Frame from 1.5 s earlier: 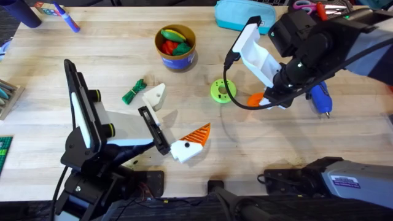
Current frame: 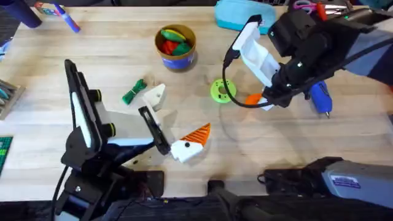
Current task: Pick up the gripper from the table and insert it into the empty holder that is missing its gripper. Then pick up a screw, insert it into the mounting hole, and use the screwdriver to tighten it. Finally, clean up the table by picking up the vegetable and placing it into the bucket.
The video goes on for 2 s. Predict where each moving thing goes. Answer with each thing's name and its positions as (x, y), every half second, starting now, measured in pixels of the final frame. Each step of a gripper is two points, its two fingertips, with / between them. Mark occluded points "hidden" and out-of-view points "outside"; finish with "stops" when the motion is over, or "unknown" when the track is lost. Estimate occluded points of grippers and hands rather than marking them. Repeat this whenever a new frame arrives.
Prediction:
right gripper: (251, 102)/(249, 98) (252, 115)/(249, 87) (252, 114)/(255, 82) (255, 114)/(258, 82) (253, 104)/(255, 92)

